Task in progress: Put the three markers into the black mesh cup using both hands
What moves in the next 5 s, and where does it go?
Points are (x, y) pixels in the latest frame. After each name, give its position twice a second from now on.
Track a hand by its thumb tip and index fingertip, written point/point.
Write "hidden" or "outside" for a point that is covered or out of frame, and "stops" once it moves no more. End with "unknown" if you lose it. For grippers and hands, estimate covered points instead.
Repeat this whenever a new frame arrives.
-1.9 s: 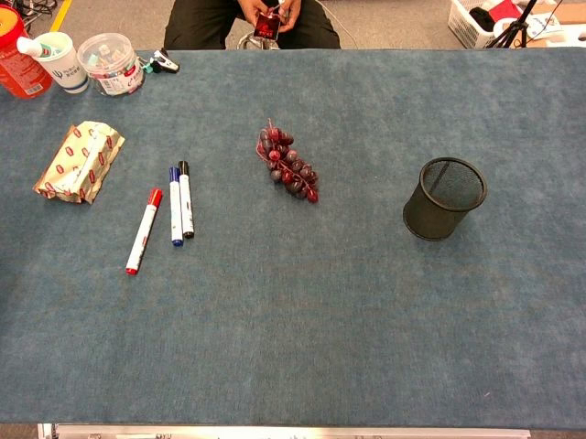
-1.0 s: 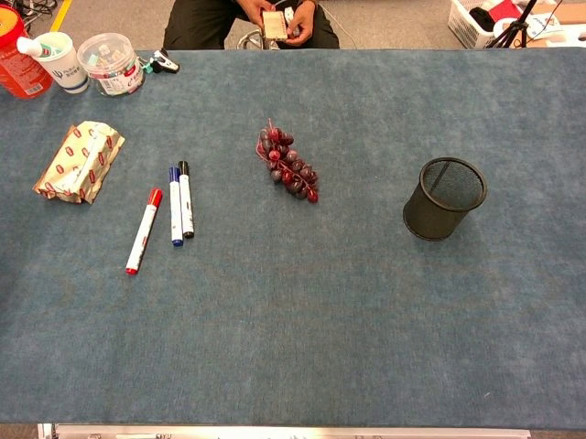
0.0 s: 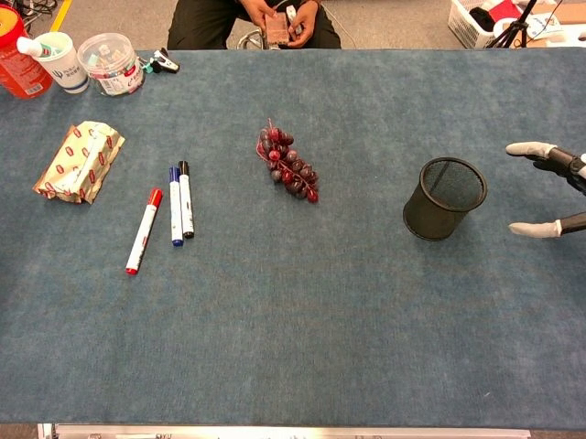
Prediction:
black mesh cup: (444, 198) (444, 198) (440, 198) (430, 198) (424, 183) (443, 148) (483, 100) (527, 59) (524, 72) (526, 73) (532, 72)
left robot hand: outside outside outside outside outside outside outside (52, 208)/(71, 183) (80, 244)/(94, 233) (104, 255)/(122, 247) (112, 261)/(140, 253)
right robot hand: (510, 227)/(507, 149) (473, 230)/(469, 153) (442, 229)/(436, 152) (427, 231)/(419, 155) (418, 215)/(417, 150) (434, 183)/(432, 112) (469, 143)/(474, 59) (512, 109)/(522, 15) (505, 120)/(516, 29) (508, 120)/(518, 30) (515, 118)/(526, 28)

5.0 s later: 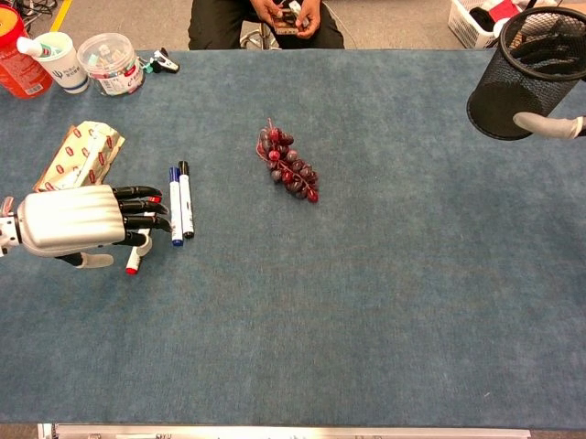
black mesh cup: (532, 72) (541, 69) (547, 66) (545, 66) (548, 64) (550, 64) (554, 61) (558, 58) (561, 55) (559, 55) (537, 67)
black marker: (186, 199) (186, 199) (187, 199) (187, 199) (187, 199) (189, 198) (190, 198) (191, 198) (192, 198) (198, 197) (200, 197)
left robot hand: (112, 261)/(140, 253) (123, 263)/(151, 256) (124, 262)/(151, 256) (121, 262)/(148, 255) (124, 266)/(149, 260) (127, 267)/(146, 262) (128, 268)/(143, 263) (131, 268)/(144, 263) (132, 269)/(145, 263) (134, 268)/(146, 260) (141, 258)/(151, 246)
right robot hand: (515, 118)/(526, 28) (524, 116)/(535, 25) (529, 114)/(541, 23) (527, 113)/(539, 22) (529, 111)/(542, 20) (533, 111)/(545, 20) (536, 108)/(548, 17) (540, 106)/(552, 14) (542, 103)/(556, 11) (539, 103)/(553, 11) (520, 114)/(531, 23)

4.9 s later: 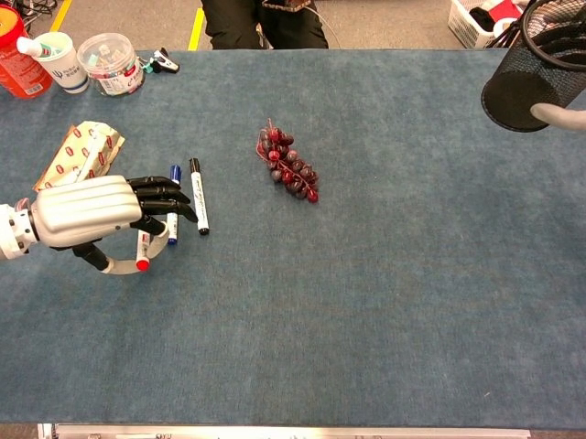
black mesh cup: (549, 62) (489, 86) (412, 109) (342, 131) (301, 142) (266, 146) (239, 148) (223, 146) (252, 135) (357, 85) (415, 61)
red marker: (145, 230) (150, 198) (143, 159) (139, 126) (160, 114) (185, 110) (203, 115) (218, 127) (258, 141) (363, 90) (421, 66)
left robot hand: (139, 266)/(150, 255) (148, 224)/(154, 208) (140, 175)/(142, 154) (135, 133)/(134, 108) (155, 117)/(154, 90) (179, 106)/(179, 80) (198, 108)/(197, 84) (214, 119)/(214, 96) (201, 144)/(245, 54) (130, 154)/(165, 105) (119, 190)/(148, 165)
right robot hand: (532, 110)/(544, 18) (473, 132)/(478, 41) (408, 153)/(397, 70) (348, 173)/(324, 96) (308, 182)/(284, 108) (272, 186)/(249, 113) (245, 188)/(223, 114) (230, 187)/(209, 111) (257, 177)/(237, 100) (354, 131)/(341, 46) (406, 111)/(397, 18)

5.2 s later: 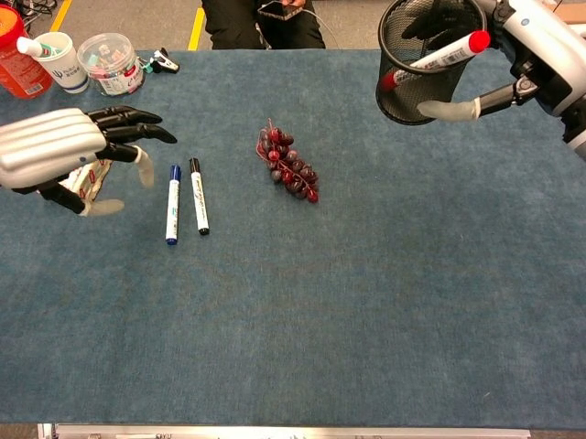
black mesh cup: (428, 56) (439, 58) (444, 61) (445, 64) (443, 64) (447, 61) (448, 60) (448, 58) (443, 60) (421, 71) (380, 94)
red marker: (435, 60) (445, 64) (448, 68) (448, 71) (446, 70) (448, 68) (450, 65) (450, 64) (446, 65) (423, 76) (383, 100)
blue marker: (173, 205) (173, 205) (173, 205) (173, 205) (173, 205) (173, 205) (171, 205) (169, 206) (168, 204) (163, 178) (148, 132)
left robot hand: (123, 205)/(149, 187) (154, 219)/(181, 205) (162, 227)/(182, 217) (164, 230)/(181, 222) (160, 233)/(178, 225) (164, 237)/(180, 228) (167, 237)/(179, 230) (169, 238)/(179, 231) (171, 235)/(179, 227) (164, 202)/(170, 189) (149, 145)/(151, 126)
right robot hand: (418, 108)/(410, 11) (428, 111)/(421, 13) (432, 113)/(425, 17) (433, 114)/(426, 20) (432, 114)/(425, 20) (435, 112)/(427, 18) (436, 109)/(429, 16) (437, 108)/(430, 14) (432, 109)/(424, 16) (412, 119)/(401, 30) (377, 140)/(361, 56)

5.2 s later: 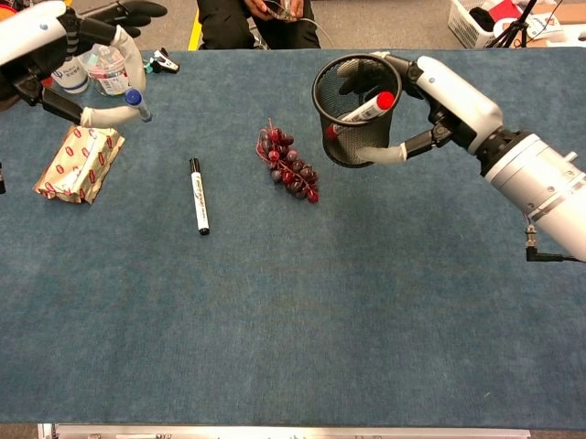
black mesh cup: (356, 109) (300, 127) (259, 134) (231, 135) (230, 129) (257, 119) (328, 97) (386, 73) (407, 68) (412, 71) (415, 70)
red marker: (359, 115) (302, 136) (259, 143) (231, 142) (228, 137) (249, 128) (322, 106) (384, 81) (406, 75) (408, 78) (411, 76)
blue marker: (138, 105) (138, 63) (167, 56) (193, 64) (218, 90) (259, 112) (332, 89) (402, 64) (435, 63) (438, 66) (441, 64)
left robot hand: (139, 112)/(138, 91) (132, 54)/(130, 26) (160, 39)/(159, 11) (187, 44)/(187, 19) (193, 70)/(210, 27) (176, 101)/(213, 35) (135, 116)/(171, 59) (145, 163)/(177, 125) (173, 207)/(202, 187) (184, 220)/(209, 209) (191, 225)/(210, 218)
right robot hand: (357, 153)/(338, 71) (306, 168)/(285, 91) (264, 174)/(244, 100) (237, 173)/(217, 101) (236, 168)/(217, 94) (261, 160)/(243, 82) (330, 144)/(313, 58) (381, 126)/(368, 29) (398, 122)/(388, 23) (402, 123)/(392, 26) (405, 121)/(396, 25)

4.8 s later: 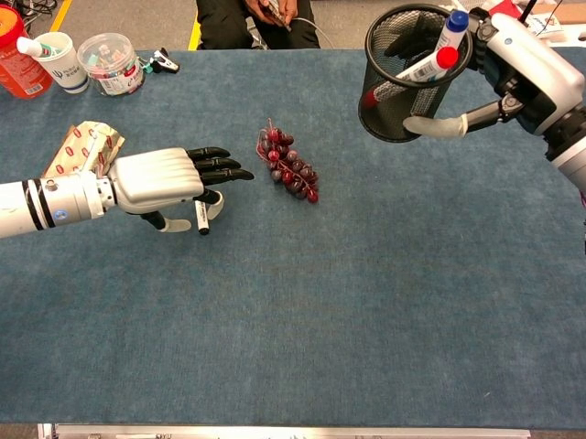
black mesh cup: (414, 71) (417, 68) (418, 69) (422, 65) (428, 60) (412, 59) (372, 93) (321, 130) (287, 143) (262, 146) (244, 151)
red marker: (409, 78) (414, 74) (414, 74) (417, 71) (422, 65) (409, 64) (368, 98) (317, 136) (279, 151) (250, 154) (232, 157)
blue marker: (439, 65) (443, 63) (443, 64) (448, 60) (454, 54) (439, 51) (393, 84) (336, 124) (293, 140) (261, 143) (243, 147)
black marker: (200, 197) (199, 196) (196, 196) (193, 199) (194, 201) (192, 178) (156, 109) (148, 68) (169, 53) (205, 71) (235, 86)
left robot hand: (190, 225)/(210, 218) (191, 226)/(208, 220) (189, 227)/(202, 221) (192, 229)/(202, 224) (197, 229)/(206, 223) (193, 197)/(200, 185) (156, 118)/(160, 99) (145, 63)/(143, 38) (162, 39)/(160, 12) (198, 51)/(199, 27) (233, 66)/(234, 43)
right robot hand: (404, 123)/(395, 27) (407, 119)/(398, 23) (407, 120)/(399, 24) (411, 117)/(403, 20) (415, 112)/(408, 14) (402, 111)/(393, 14) (368, 140)/(352, 53) (324, 171)/(302, 93) (292, 181)/(271, 110) (267, 182)/(246, 113) (250, 187)/(230, 118)

